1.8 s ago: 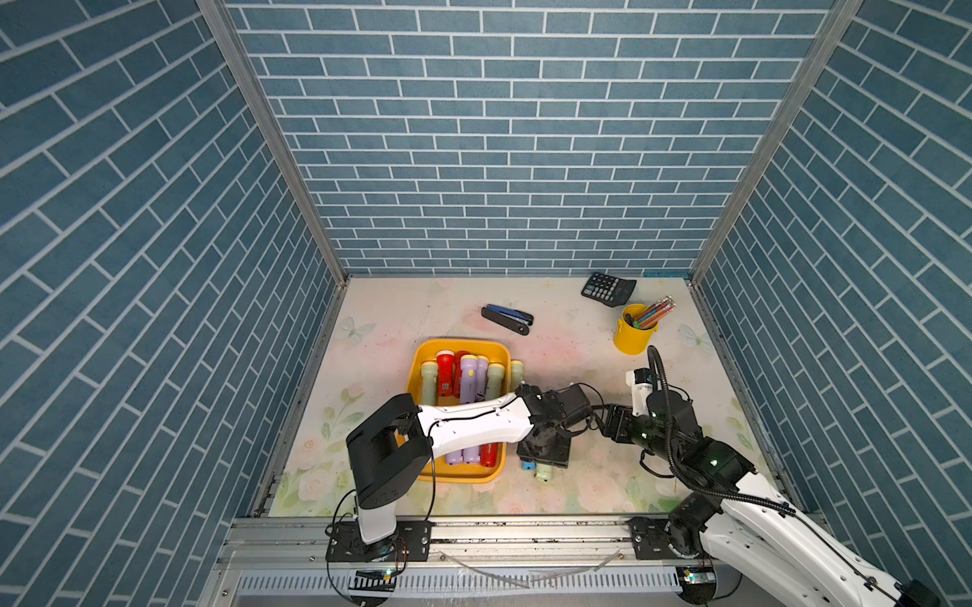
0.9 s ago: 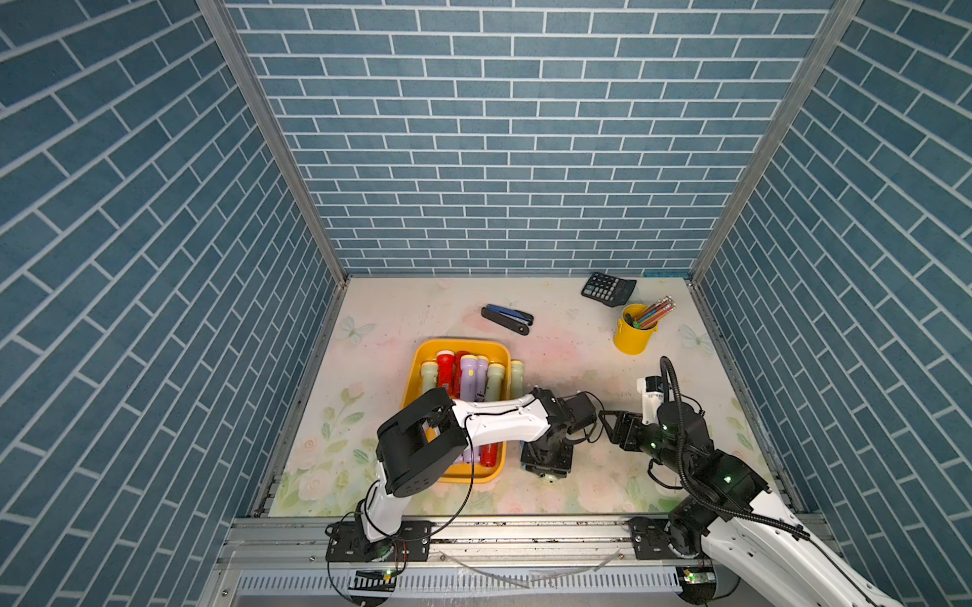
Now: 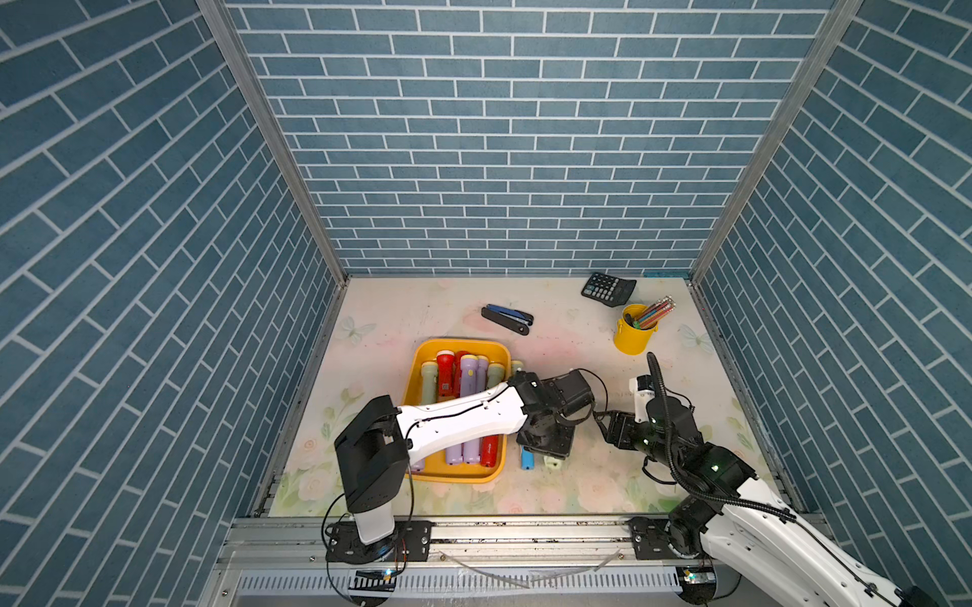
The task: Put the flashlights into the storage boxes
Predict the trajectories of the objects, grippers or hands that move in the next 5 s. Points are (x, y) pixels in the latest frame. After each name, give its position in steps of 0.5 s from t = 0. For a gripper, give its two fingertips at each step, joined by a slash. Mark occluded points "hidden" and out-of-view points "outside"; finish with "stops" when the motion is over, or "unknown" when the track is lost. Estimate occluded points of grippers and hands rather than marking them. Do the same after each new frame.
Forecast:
pale green flashlight: (557, 442) (591, 467) (588, 466) (576, 458) (560, 449) (559, 448) (560, 449) (560, 449) (560, 449) (560, 449) (560, 441)
left gripper: (539, 443)/(562, 449) (509, 434)/(538, 439) (506, 436)/(535, 442) (503, 439)/(532, 445) (500, 437)/(528, 443) (499, 436)/(528, 442) (519, 436)/(544, 447) (538, 441)/(560, 456) (544, 446)/(564, 462) stops
right gripper: (595, 414)/(601, 431) (588, 417)/(594, 434) (606, 449)/(603, 466) (583, 452)/(579, 467) (565, 454)/(559, 469) (566, 446)/(560, 462) (584, 442)/(581, 457) (599, 447)/(598, 459) stops

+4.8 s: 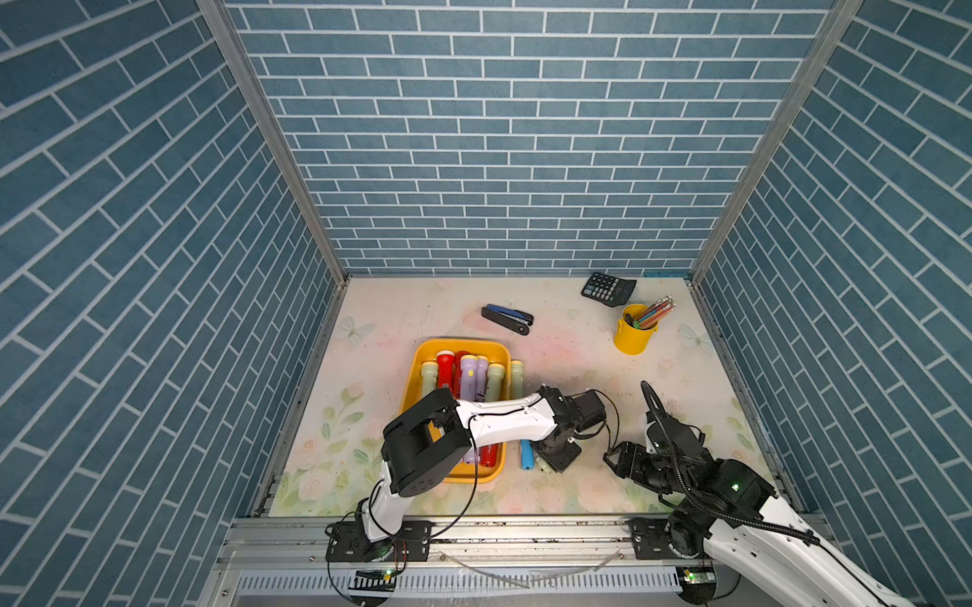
pale green flashlight: (560, 449) (560, 429) (480, 413) (441, 428) (433, 435) stops
left gripper: (548, 449)/(565, 463) (544, 439)/(560, 454) (466, 426)/(486, 436) (429, 437)/(450, 440) (421, 444)/(441, 445) (419, 441)/(445, 443) (420, 437)/(447, 439) (427, 415)/(456, 418) (480, 425)/(509, 432) (496, 435)/(524, 444) (512, 446)/(539, 456)
right gripper: (606, 452)/(606, 464) (597, 442)/(597, 455) (582, 437)/(582, 448) (578, 434)/(578, 445) (577, 434)/(577, 445) (577, 432)/(577, 443) (577, 432)/(577, 443) (577, 432)/(577, 443) (577, 432)/(577, 443) (581, 432)/(581, 443) (585, 432)/(585, 443)

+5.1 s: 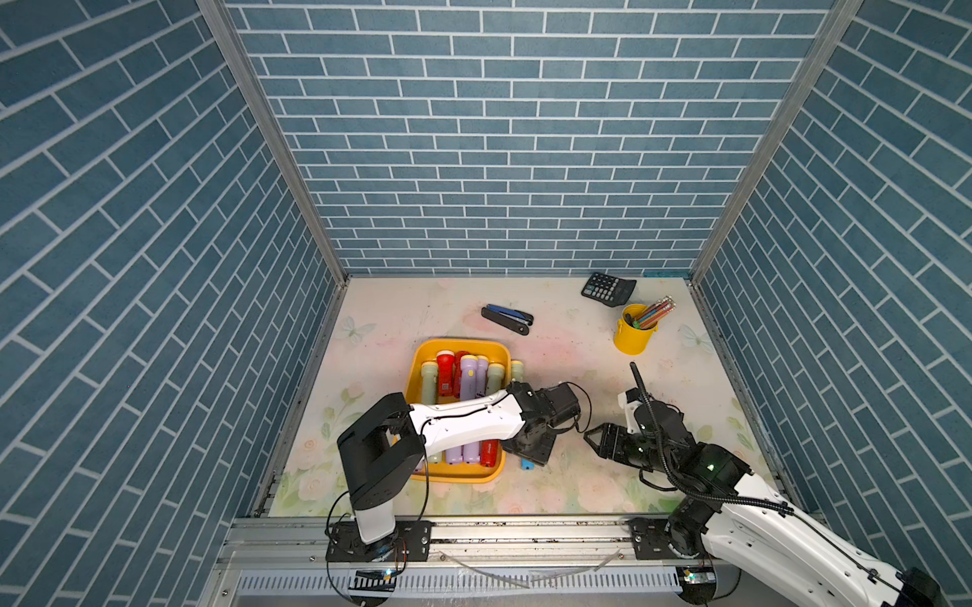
blue flashlight: (525, 442) (525, 442) hidden hidden hidden (462, 440) (461, 447) (460, 449) (460, 449) (454, 449) (446, 448)
left gripper: (515, 448)/(542, 458) (516, 451)/(542, 461) (519, 450)/(538, 459) (503, 439)/(523, 447) (453, 440)/(474, 444) (443, 456)/(465, 458) (440, 453)/(467, 455) (454, 432)/(482, 436) (481, 407)/(508, 413) (478, 399)/(505, 405) (468, 395)/(496, 401)
right gripper: (586, 432)/(586, 443) (587, 433)/(587, 443) (587, 434)/(587, 444) (582, 430)/(582, 441) (564, 419)/(564, 430) (559, 416)/(559, 426) (559, 416)/(559, 426) (557, 412)/(557, 423) (555, 406)/(555, 417) stops

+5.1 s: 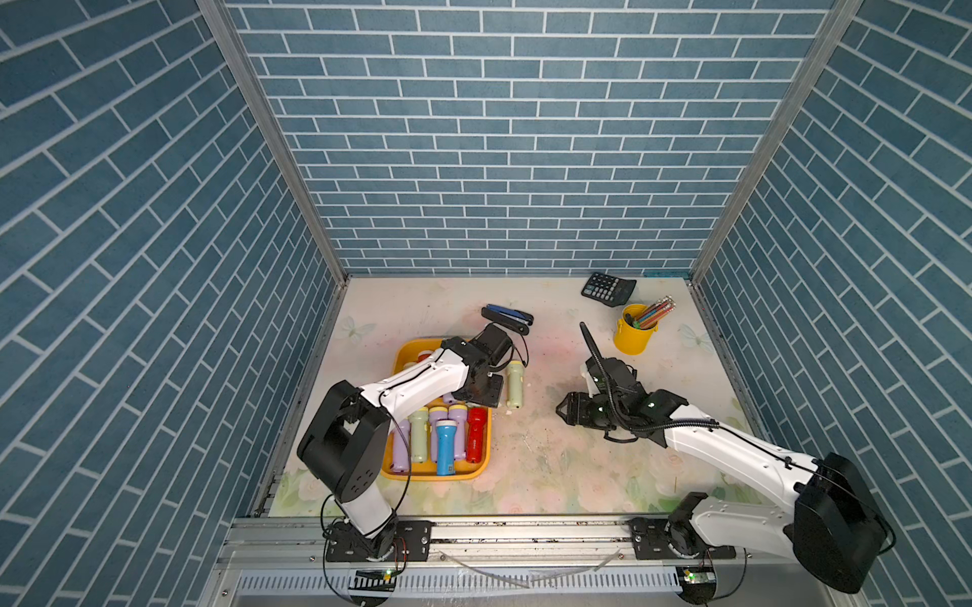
pale green flashlight: (515, 384) (515, 384) hidden hidden hidden hidden hidden hidden hidden hidden (429, 381)
left gripper: (466, 395)/(494, 401) (482, 389)/(510, 395) (505, 396)/(532, 404) (508, 395)/(532, 402) (509, 392)/(528, 398) (487, 388)/(506, 392) (445, 399)/(465, 402) (429, 402)/(448, 403) (423, 397)/(443, 398) (415, 390)/(437, 392) (405, 381)/(429, 380)
right gripper: (557, 404)/(557, 414) (556, 399)/(556, 409) (566, 404)/(567, 415) (575, 408)/(576, 420) (575, 408)/(577, 420) (566, 405)/(567, 415) (555, 400)/(555, 410) stops

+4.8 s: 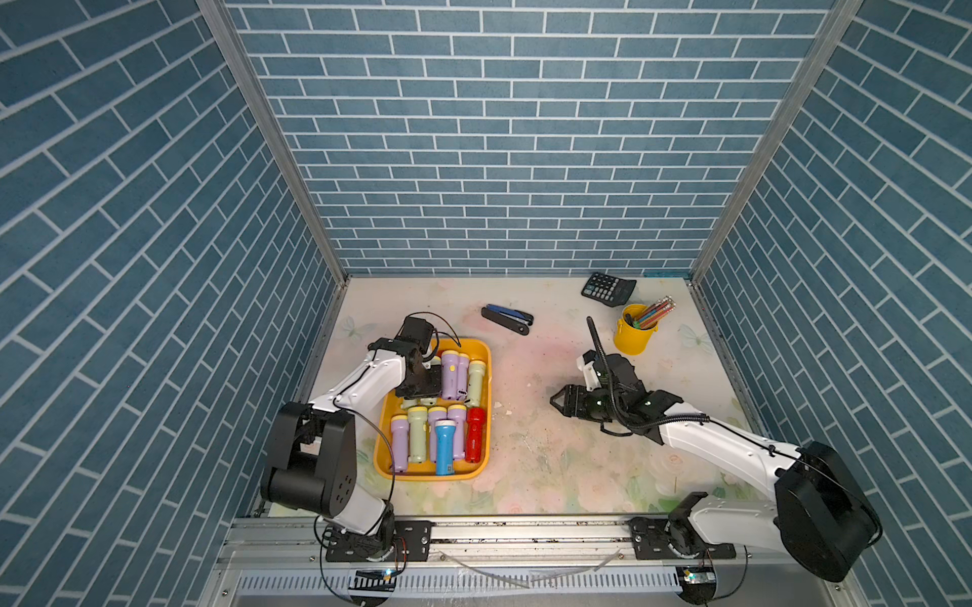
pale green flashlight: (418, 434) (418, 434) (418, 434) (418, 434) (418, 434) (418, 434) (418, 434) (427, 434) (447, 434) (458, 433) (460, 432)
blue flashlight: (445, 448) (445, 448) (445, 448) (445, 448) (445, 448) (445, 448) (445, 448) (455, 446) (475, 444) (487, 443) (489, 443)
pale green flashlight: (428, 381) (430, 382) (430, 382) (430, 382) (430, 382) (430, 382) (430, 382) (438, 382) (456, 381) (467, 380) (469, 379)
yellow storage box: (436, 410) (436, 410) (436, 410) (436, 410) (436, 410) (436, 410) (436, 410) (446, 409) (465, 408) (477, 407) (480, 407)
left gripper: (412, 388)/(436, 390) (396, 369)/(419, 364) (403, 388)/(416, 377) (415, 398)/(423, 383) (434, 394)/(443, 381) (415, 392)/(425, 378) (402, 398)/(411, 384) (412, 404)/(421, 390) (431, 406)/(439, 392) (444, 404)/(452, 390) (445, 396)/(454, 383)

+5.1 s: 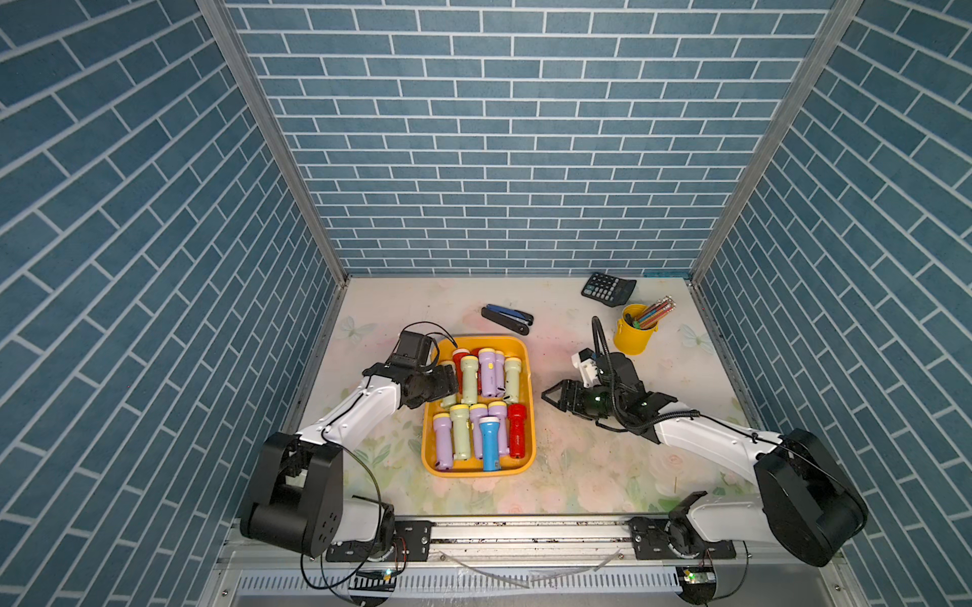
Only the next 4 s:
pale green flashlight: (460, 432) (477, 432) (517, 438) (525, 439) stops
blue flashlight: (489, 443) (507, 445) (548, 453) (556, 455) stops
pale green flashlight: (469, 379) (486, 381) (528, 386) (536, 387) stops
yellow storage box: (480, 407) (498, 408) (539, 415) (547, 416) stops
left gripper: (445, 395)/(454, 381) (463, 399)/(471, 385) (505, 404)/(513, 389) (482, 391)/(499, 375) (379, 368)/(435, 363) (370, 363)/(422, 360) (366, 372)/(415, 369) (361, 358)/(412, 352) (363, 360)/(413, 355)
right gripper: (542, 390)/(542, 401) (551, 382)/(551, 393) (582, 385)/(582, 396) (606, 381)/(607, 393) (648, 367)/(647, 383) (662, 369)/(653, 391) (653, 363)/(647, 387) (647, 355)/(642, 379) (647, 355)/(642, 379)

